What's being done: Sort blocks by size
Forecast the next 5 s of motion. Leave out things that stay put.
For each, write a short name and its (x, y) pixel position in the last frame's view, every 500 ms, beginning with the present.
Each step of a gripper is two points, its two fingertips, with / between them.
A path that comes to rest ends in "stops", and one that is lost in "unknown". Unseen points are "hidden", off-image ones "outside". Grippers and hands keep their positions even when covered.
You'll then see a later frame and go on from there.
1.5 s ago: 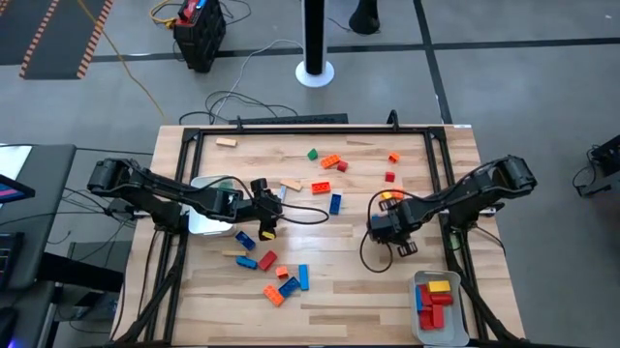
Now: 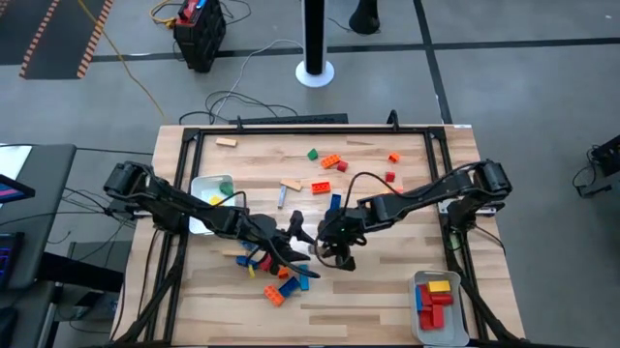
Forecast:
plain wooden block: hidden hidden hidden hidden (299, 223) (313, 220) hidden hidden hidden hidden (429, 286)
robot's left gripper: (317, 246)/(310, 259) (316, 249)/(309, 260) (312, 253)/(310, 255) (277, 229)/(276, 231) (290, 221)/(289, 224) (314, 217)/(314, 220) (318, 217)/(319, 220) (314, 214)/(314, 230) (309, 216)/(309, 232) (294, 225)/(294, 240) (287, 242)/(285, 258)
robot's right gripper: (323, 257)/(322, 250) (319, 259)/(317, 252) (318, 261)/(315, 249) (345, 243)/(345, 224) (329, 231)/(332, 212) (324, 228)/(327, 209) (318, 218)/(320, 208) (353, 234)/(353, 229) (415, 273)/(416, 267) (437, 294)/(440, 287) (421, 272)/(428, 262)

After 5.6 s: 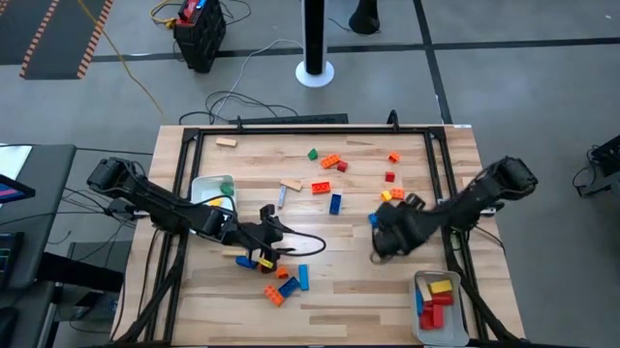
small yellow brick: (386, 196) hidden hidden hidden hidden (322, 207) (316, 208) (313, 210) stops
robot's left gripper: (294, 234)/(295, 249) (292, 236)/(292, 251) (287, 239)/(288, 254) (287, 239)/(287, 255) (288, 231)/(289, 247) (296, 208)/(299, 223) (304, 206)/(306, 221) (306, 203)/(308, 219) (308, 201)/(310, 217) (308, 206)/(309, 212) (307, 205)/(307, 210)
robot's right gripper: (385, 218)/(396, 206) (382, 197)/(393, 185) (380, 199)/(390, 189) (380, 196)/(384, 192) (364, 195)/(367, 191) (323, 210)/(324, 204) (315, 213)/(317, 207) (314, 213)/(315, 206) (312, 214)/(314, 207) (311, 215)/(312, 208) (313, 222)/(315, 208)

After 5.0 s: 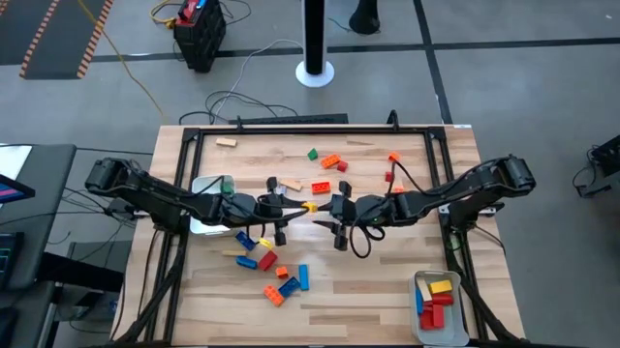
small yellow brick: (310, 207) (288, 225) (268, 231) hidden hidden hidden hidden hidden hidden hidden (225, 222)
robot's left gripper: (307, 205)/(307, 210) (260, 198)/(260, 199) (254, 214)/(256, 222) (253, 209)/(258, 221) (243, 211)/(247, 223) (244, 212)/(248, 224) (244, 215)/(247, 226) (245, 215)/(246, 219) (223, 206)/(225, 212) (233, 209)/(237, 223) (247, 251)/(244, 267)
robot's right gripper: (313, 222)/(315, 208) (329, 227)/(333, 212) (326, 223)/(331, 208) (323, 223)/(327, 208) (323, 226)/(327, 211) (323, 226)/(326, 211) (323, 226)/(326, 211) (325, 226)/(328, 211) (328, 221)/(333, 206) stops

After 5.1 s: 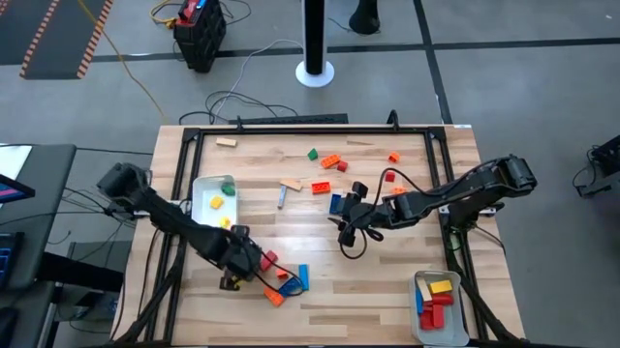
long blue block: hidden hidden hidden hidden (283, 230) (300, 227) (312, 226) (314, 226) (314, 226) (331, 239) hidden
robot's left gripper: (247, 253)/(244, 269) (249, 260)/(247, 269) (251, 261)/(249, 268) (249, 258)/(248, 263) (267, 232)/(266, 238) (306, 223)/(305, 230) (316, 224)/(315, 231) (316, 223)/(315, 230) (314, 222)/(314, 229) (310, 214)/(309, 228) (294, 221)/(293, 235)
robot's right gripper: (328, 219)/(333, 204) (329, 219)/(333, 204) (329, 219)/(333, 205) (339, 213)/(344, 197) (356, 217)/(359, 201) (351, 238)/(355, 221) (325, 236)/(329, 219) (306, 234)/(309, 217) (305, 234)/(307, 220) (310, 231)/(311, 223) (392, 282)/(392, 274)

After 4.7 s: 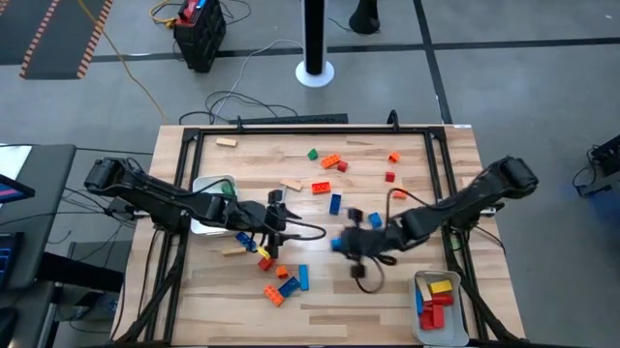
long blue block: (340, 246) hidden (425, 283) stops
long orange brick: (282, 273) (282, 273) (282, 273) (282, 273) (282, 273) (282, 273) (285, 262) (290, 244) (321, 234) stops
robot's left gripper: (301, 219)/(301, 234) (288, 221)/(288, 235) (287, 222)/(287, 236) (287, 237)/(285, 251) (283, 260)/(284, 275) (281, 263)/(282, 278) (282, 266)/(282, 272) (290, 241)/(291, 246) (321, 231)/(321, 238) stops
robot's right gripper: (332, 252)/(332, 244) (420, 290)/(422, 283) (439, 301)/(449, 288) (395, 248)/(404, 234) (363, 230)/(372, 216) (360, 233)/(367, 219) (360, 233)/(368, 219) (355, 237)/(361, 222) (335, 239)/(338, 223) (318, 239)/(321, 222) (315, 237)/(316, 229)

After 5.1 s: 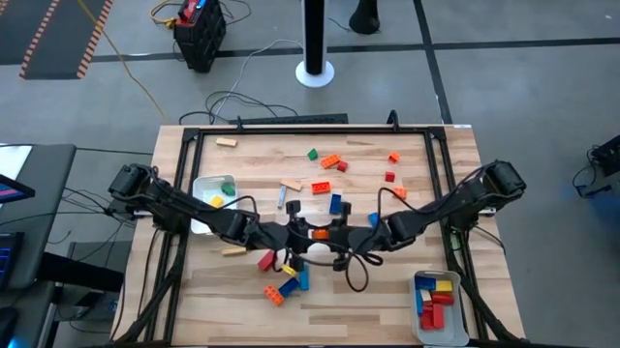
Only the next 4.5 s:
long orange brick: (323, 234) (361, 246) (412, 273) (443, 289) stops
small orange brick: (399, 192) (399, 192) (399, 192) (399, 192) (399, 192) hidden hidden hidden (386, 206) (359, 210)
robot's left gripper: (322, 230)/(322, 238) (306, 221)/(307, 238) (288, 222)/(290, 237) (288, 225)/(289, 240) (288, 224)/(290, 240) (288, 225)/(289, 241) (287, 225)/(288, 241) (284, 225)/(285, 240) (284, 221)/(285, 236) (302, 217)/(305, 232)
robot's right gripper: (316, 238)/(316, 229) (359, 252)/(359, 244) (424, 301)/(426, 294) (436, 298)/(449, 280) (405, 242)/(416, 226) (389, 203)/(399, 188) (397, 197)/(403, 181) (398, 198)/(400, 187) (402, 202)/(405, 193) (352, 216)/(354, 206)

